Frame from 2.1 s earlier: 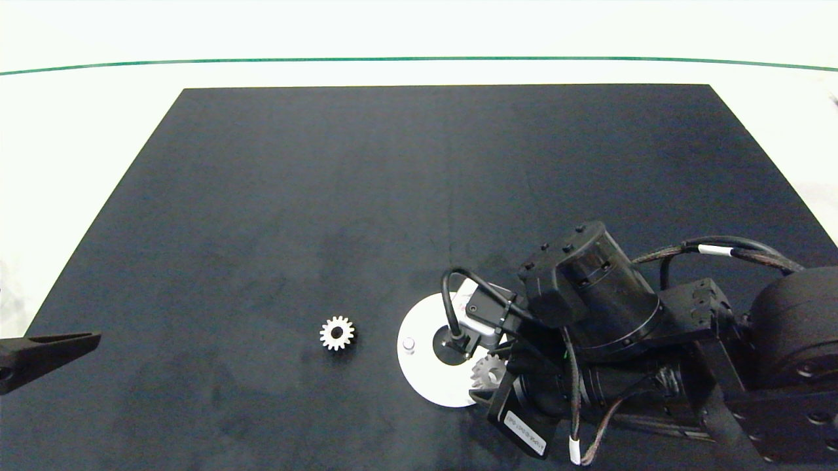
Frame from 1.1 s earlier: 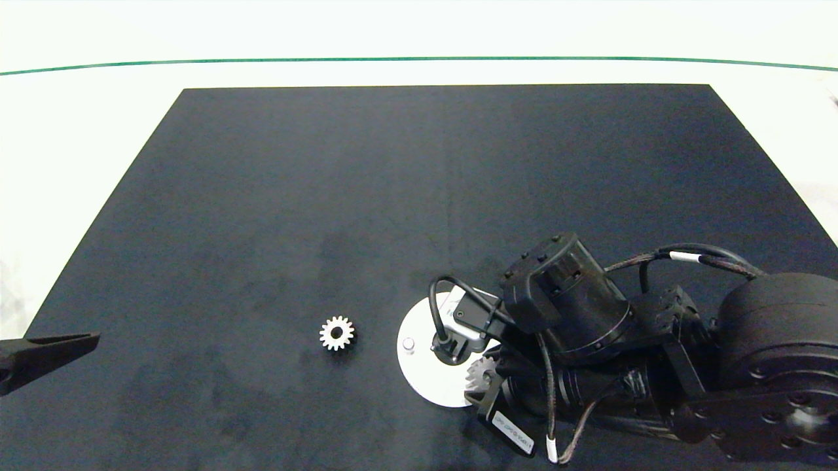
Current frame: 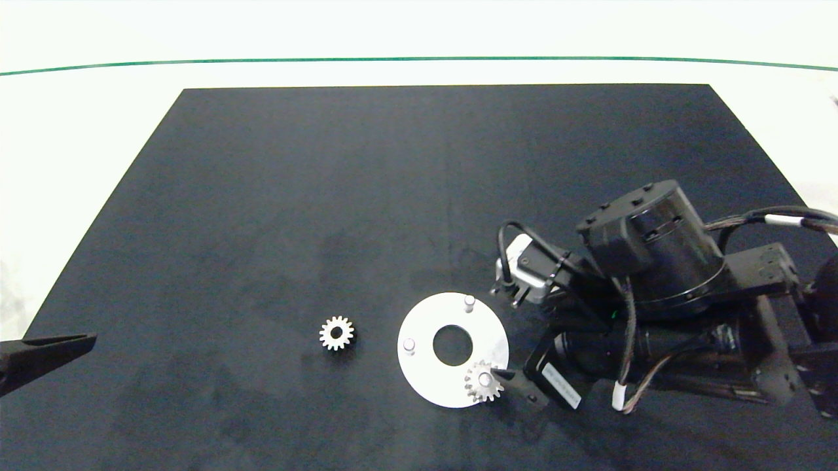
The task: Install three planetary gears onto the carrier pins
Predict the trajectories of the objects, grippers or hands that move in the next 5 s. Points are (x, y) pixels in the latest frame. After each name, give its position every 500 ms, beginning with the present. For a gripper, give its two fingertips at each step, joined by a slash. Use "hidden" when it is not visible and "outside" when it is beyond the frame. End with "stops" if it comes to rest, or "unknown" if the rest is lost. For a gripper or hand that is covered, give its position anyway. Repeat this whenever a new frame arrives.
white planetary gear: hidden (559, 297) (559, 297) (559, 297) (559, 297) (559, 297) (559, 297) (559, 297) (559, 296) (538, 277) (502, 274)
left gripper: (97, 336)/(93, 347) (96, 335)/(92, 345) (95, 336)/(91, 346) (94, 337)/(90, 348) (92, 337)/(88, 347) (91, 337)/(88, 347) (90, 336)/(86, 347) (85, 335)/(82, 345) (85, 336)/(81, 347) (78, 343)/(74, 354) (64, 358)/(60, 369)
right gripper: (540, 311)/(490, 370) (589, 267)/(537, 317) (581, 266)/(533, 308) (569, 272)/(522, 315) (571, 274)/(524, 317) (573, 272)/(527, 313) (570, 277)/(534, 305) (562, 286)/(539, 307) (561, 287)/(538, 307) (542, 268)/(518, 289) (508, 265)/(484, 287)

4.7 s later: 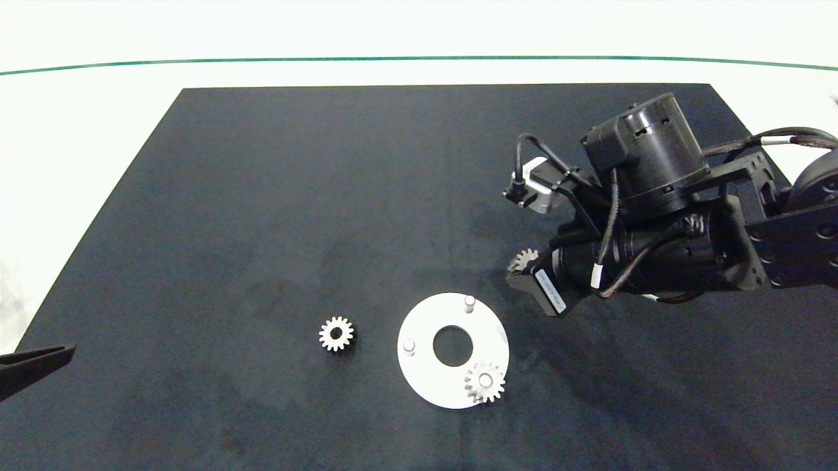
white planetary gear: (526, 267) (487, 280) (474, 289) (469, 293) (469, 297) (470, 302) stops
left gripper: (75, 347)/(71, 357) (58, 364)/(54, 376) (54, 366)/(50, 377) (56, 367)/(52, 378) (56, 363)/(52, 375) (56, 359)/(51, 372) (47, 318)/(44, 331) (80, 302)/(77, 314) (155, 310)/(165, 337) (240, 321)/(265, 368) (287, 321)/(315, 370)
right gripper: (533, 258)/(507, 279) (493, 270)/(469, 293) (478, 280)/(455, 303) (474, 283)/(450, 307) (479, 282)/(447, 314) (484, 282)/(444, 321) (518, 276)/(464, 333) (633, 289)/(579, 370) (702, 288)/(654, 386) (759, 284)/(716, 397) (777, 284)/(738, 404)

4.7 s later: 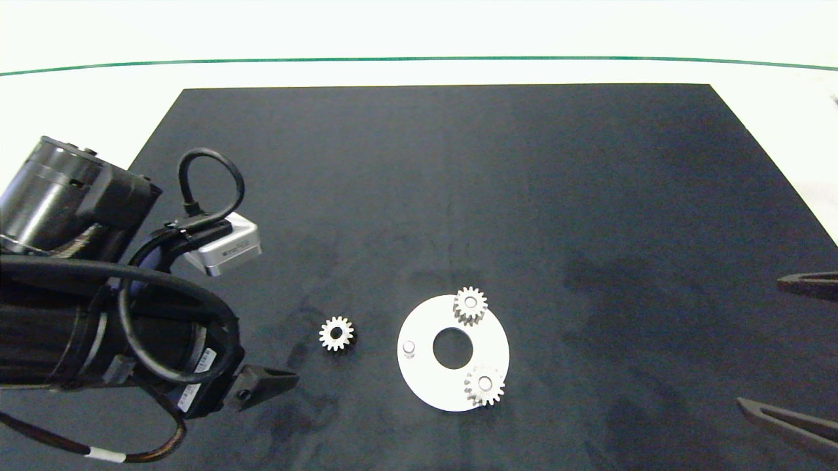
left gripper: (268, 324)/(299, 378) (297, 319)/(324, 367) (327, 317)/(348, 360) (337, 313)/(358, 352) (339, 314)/(361, 351) (341, 314)/(364, 350) (338, 322)/(357, 349) (334, 327)/(354, 349) (343, 327)/(363, 351) stops

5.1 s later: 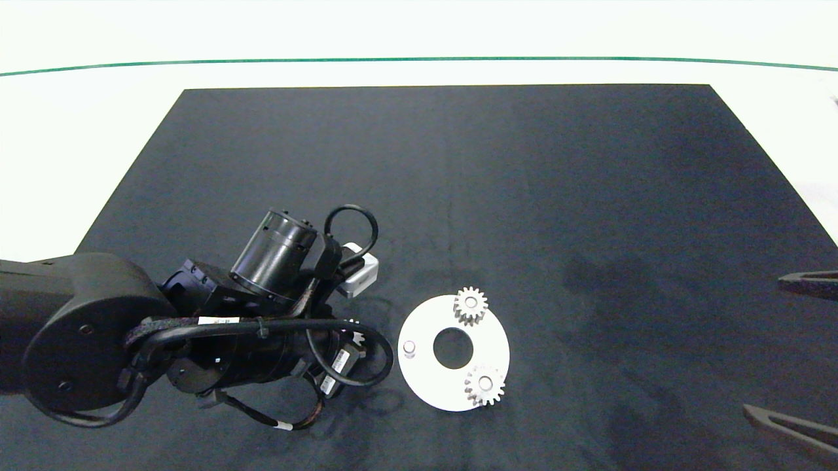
white planetary gear: (348, 336) (336, 324) (347, 329) (375, 341) (401, 341) (407, 339) (407, 342) (407, 344) stops
left gripper: (346, 330)/(365, 353) (332, 317)/(351, 340) (342, 320)/(361, 346) (368, 330)/(390, 360) (396, 331)/(417, 358) (403, 331)/(423, 358) (403, 333)/(422, 360) (402, 334)/(422, 363) (343, 325)/(359, 351) (231, 306)/(241, 326) (119, 286)/(123, 301)
right gripper: (778, 281)/(744, 407) (781, 280)/(747, 406) (782, 281)/(748, 406) (783, 281)/(749, 407) (786, 280)/(753, 406) (786, 280)/(752, 405) (787, 279)/(753, 404) (788, 278)/(754, 403) (794, 286)/(767, 390) (805, 302)/(791, 364) (815, 318)/(815, 339)

